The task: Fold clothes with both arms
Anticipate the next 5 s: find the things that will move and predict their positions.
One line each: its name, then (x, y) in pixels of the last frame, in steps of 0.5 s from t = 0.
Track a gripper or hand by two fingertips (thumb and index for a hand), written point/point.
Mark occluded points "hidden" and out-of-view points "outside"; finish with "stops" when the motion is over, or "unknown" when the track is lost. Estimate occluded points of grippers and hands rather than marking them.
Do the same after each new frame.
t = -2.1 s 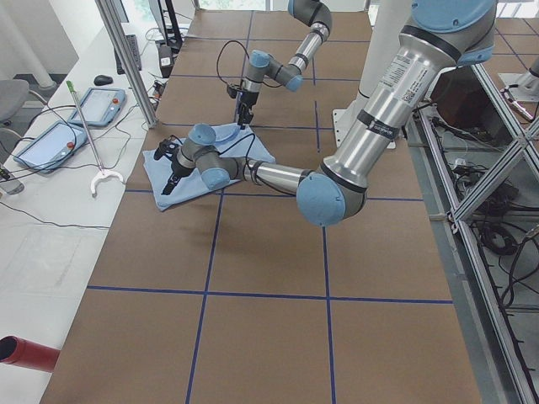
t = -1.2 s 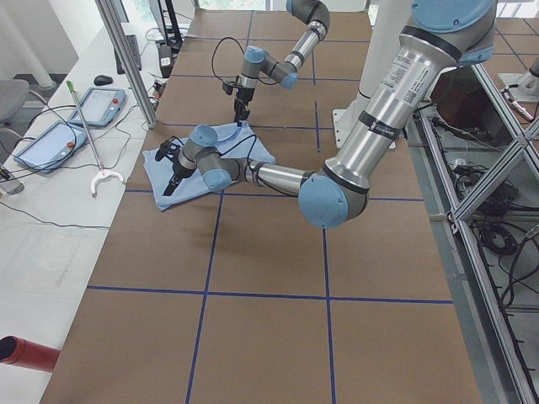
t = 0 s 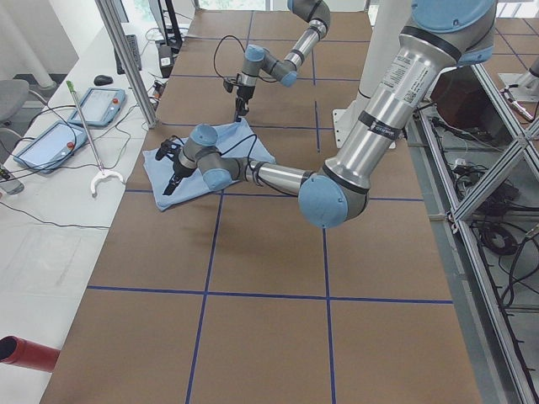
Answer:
light blue shirt: (206, 162) (207, 161) (208, 160) (209, 159) (209, 159) (209, 159) (212, 156) (216, 151) (220, 147) (237, 135) (246, 129)
robot's right gripper: (238, 122)/(238, 122) (246, 119)/(246, 119) (242, 122)/(241, 117) (228, 128)/(230, 121) (225, 131)/(226, 122) (225, 131)/(226, 124) (225, 131)/(226, 124) (225, 128)/(225, 127) (234, 120)/(234, 119) (258, 109)/(258, 108) (276, 102)/(276, 101)

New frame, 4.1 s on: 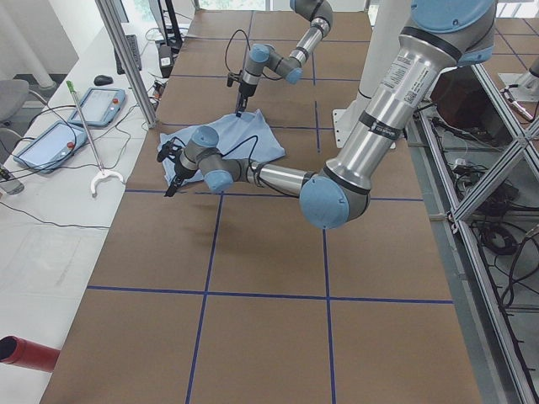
light blue shirt: (221, 146) (243, 131) (246, 129) stops
robot's left gripper: (168, 195)/(179, 179) (169, 195)/(179, 179) (169, 191)/(179, 175) (205, 169)/(211, 150) (272, 146)/(272, 126) (300, 143)/(296, 129) (300, 146)/(296, 133) (300, 149)/(296, 138) (300, 148)/(296, 138) (301, 148)/(297, 138) (300, 142)/(300, 142)
robot's right gripper: (239, 116)/(239, 116) (265, 107)/(265, 106) (277, 102)/(277, 100) (275, 96)/(274, 92) (274, 91)/(275, 87) (273, 90)/(274, 87) stops

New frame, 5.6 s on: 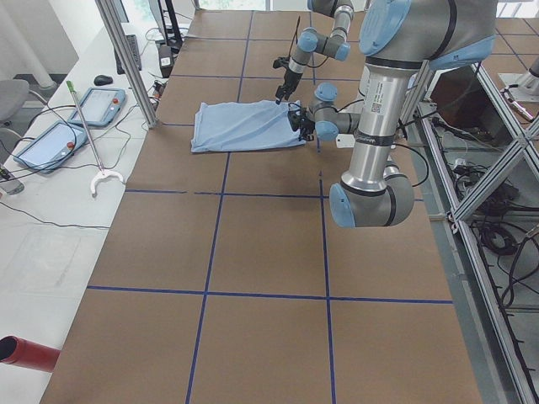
robot's left gripper: (300, 139)/(300, 139) (299, 139)/(299, 138) (298, 138)/(298, 138) (298, 138)/(298, 137) (298, 137)/(298, 137) (298, 136)/(298, 136) (298, 136)/(298, 136) (299, 136)/(299, 136) (299, 136)/(299, 136) (300, 132)/(299, 132) (310, 109)/(310, 108)
robot's right gripper: (277, 105)/(286, 100) (288, 108)/(298, 103) (293, 114)/(303, 109) (293, 116)/(302, 111) (292, 117)/(300, 113) (291, 118)/(298, 114) (290, 119)/(299, 114) (291, 118)/(297, 115) (292, 116)/(293, 116) (291, 112)/(292, 111) (304, 88)/(304, 88)

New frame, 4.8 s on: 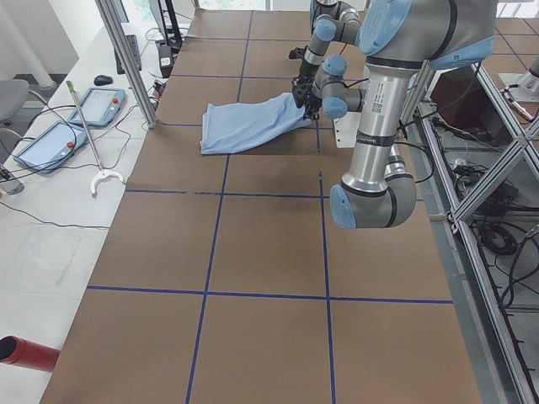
robot's left gripper: (304, 118)/(304, 118) (316, 102)/(316, 102) (296, 106)/(296, 106) (260, 120)/(260, 119) (239, 133)/(239, 133) (234, 144)/(234, 144) (234, 145)/(234, 139) (231, 143)/(234, 127) stops
robot's right gripper: (296, 99)/(296, 99) (310, 79)/(310, 78) (288, 87)/(289, 87) (265, 92)/(266, 92) (252, 103)/(252, 103) (246, 108)/(246, 108) (239, 107)/(243, 105) (243, 111)/(251, 103) (249, 120)/(254, 108) (233, 110)/(236, 95) (212, 91)/(214, 79)

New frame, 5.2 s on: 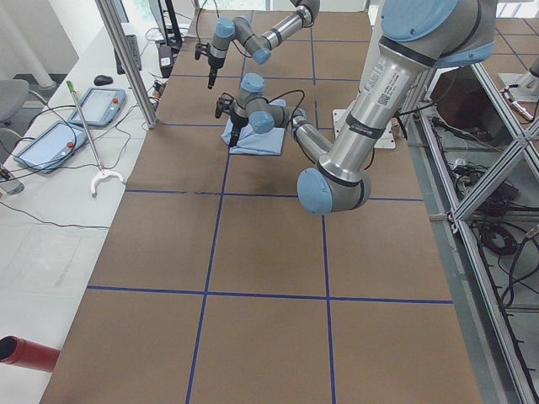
robot's left gripper: (231, 146)/(234, 131) (243, 146)/(245, 130) (240, 146)/(241, 132) (222, 157)/(222, 143) (206, 158)/(208, 143) (206, 149)/(211, 133) (193, 152)/(205, 137) (170, 186)/(190, 171) (187, 237)/(206, 215) (219, 278)/(232, 251) (228, 286)/(239, 257)
robot's right gripper: (210, 89)/(212, 77) (209, 88)/(211, 77) (209, 88)/(211, 77) (209, 88)/(212, 77) (210, 90)/(214, 79) (216, 88)/(219, 78) (217, 47)/(217, 37) (227, 12)/(225, 4) (250, 10)/(249, 3) (274, 9)/(274, 2) (279, 8)/(279, 1)

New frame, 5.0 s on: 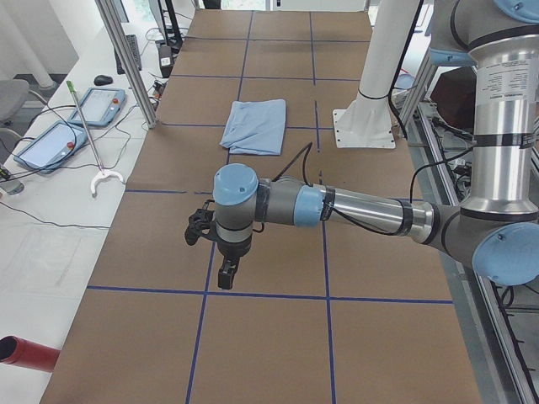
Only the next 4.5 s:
reacher tool with green handle: (93, 143) (93, 143) (93, 143) (93, 143) (93, 143) (93, 143) (93, 143) (92, 142) (91, 136) (90, 131)
human hand: outside outside outside outside outside (43, 20)/(40, 25) (48, 44)/(44, 49) (53, 66)/(49, 72) (64, 72)/(61, 81) (72, 77)/(71, 88)
robot's left gripper: (228, 286)/(239, 257) (230, 286)/(241, 258) (245, 288)/(254, 258) (250, 290)/(257, 259) stops

